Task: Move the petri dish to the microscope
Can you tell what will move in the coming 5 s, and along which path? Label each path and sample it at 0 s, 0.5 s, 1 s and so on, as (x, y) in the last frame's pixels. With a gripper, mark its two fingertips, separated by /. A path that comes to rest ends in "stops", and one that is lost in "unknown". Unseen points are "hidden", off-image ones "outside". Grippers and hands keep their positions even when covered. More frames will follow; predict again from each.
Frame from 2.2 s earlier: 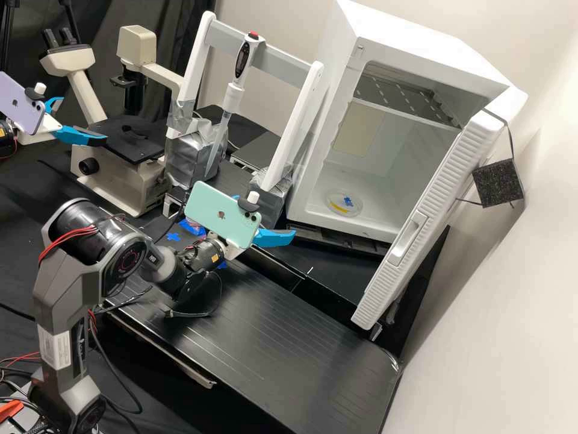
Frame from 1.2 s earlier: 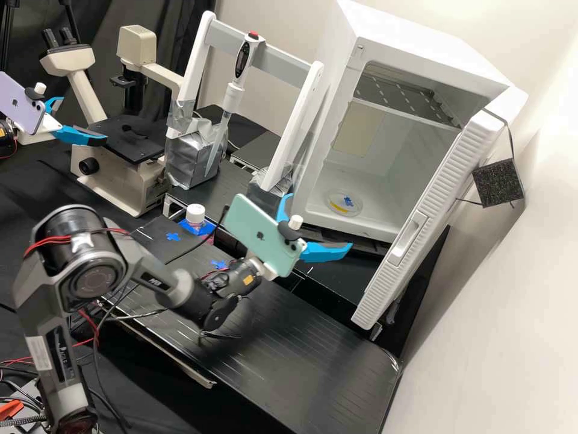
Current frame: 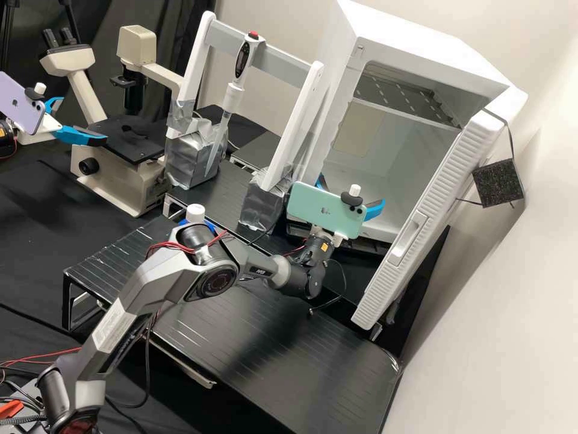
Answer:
robot's right gripper: (385, 201)/(331, 178) (384, 201)/(331, 183) (387, 204)/(334, 188) (387, 199)/(334, 187) (400, 205)/(349, 183) (387, 203)/(335, 181) (377, 196)/(325, 177) (371, 202)/(321, 183) (359, 196)/(335, 186) (360, 196)/(336, 187) (361, 201)/(336, 191)

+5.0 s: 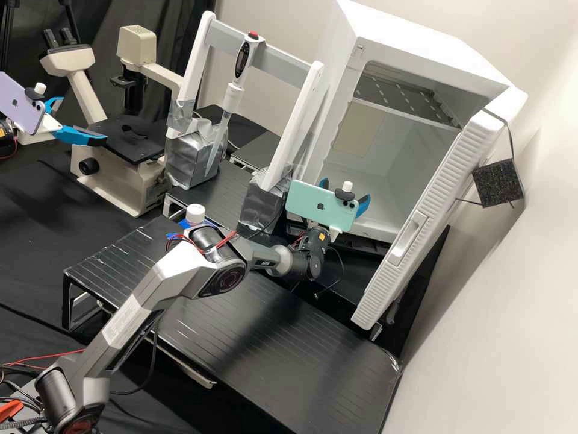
clear petri dish with yellow and blue tape: hidden hidden hidden (352, 206) (361, 213) (363, 214) (363, 214) (363, 214) (363, 214) hidden hidden
robot's right gripper: (361, 201)/(336, 191) (370, 207)/(326, 189) (380, 211)/(331, 191) (384, 216)/(335, 195) (381, 209)/(331, 189) (380, 185)/(327, 169) (384, 195)/(330, 176) (387, 201)/(331, 175) (388, 223)/(336, 193) (388, 229)/(339, 201) (395, 226)/(346, 199)

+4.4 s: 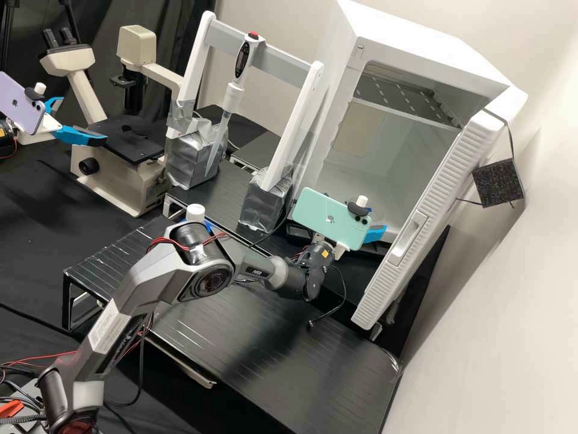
clear petri dish with yellow and blue tape: hidden hidden hidden hidden hidden hidden hidden hidden hidden (313, 224) (264, 210)
robot's right gripper: (387, 226)/(337, 198) (395, 228)/(346, 200) (393, 226)/(346, 198) (383, 219)/(360, 205) (383, 219)/(360, 205) (383, 219)/(360, 205) (381, 220)/(358, 205) (374, 208)/(349, 194) (355, 218)/(329, 204) (340, 234)/(313, 219) (291, 216)/(262, 205)

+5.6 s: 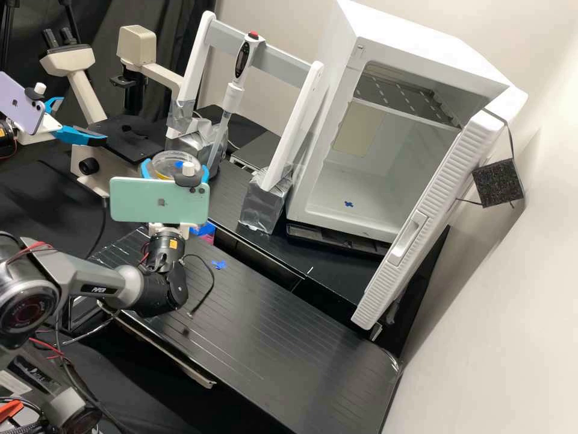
clear petri dish with yellow and blue tape: (175, 168) (126, 135) hidden hidden hidden hidden hidden hidden hidden hidden hidden
robot's right gripper: (202, 169)/(168, 164) (155, 133)/(121, 131) (149, 123)/(119, 122) (149, 126)/(120, 125) (142, 121)/(114, 118) (149, 125)/(121, 120) (150, 130)/(122, 124) (142, 127)/(112, 124) (147, 127)/(118, 124) (150, 119)/(123, 115) (156, 125)/(130, 120)

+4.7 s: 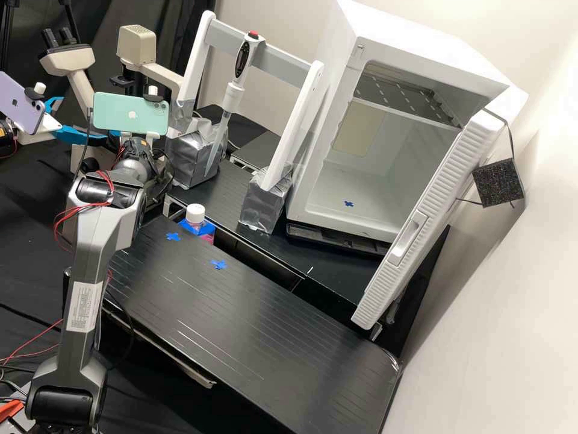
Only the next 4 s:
robot's right gripper: (156, 122)/(129, 117) (154, 124)/(128, 119) (155, 126)/(129, 121) (168, 130)/(115, 120) (167, 135)/(113, 125) (168, 137)/(111, 127) (156, 127)/(96, 116) (151, 134)/(85, 123) (158, 155)/(85, 140)

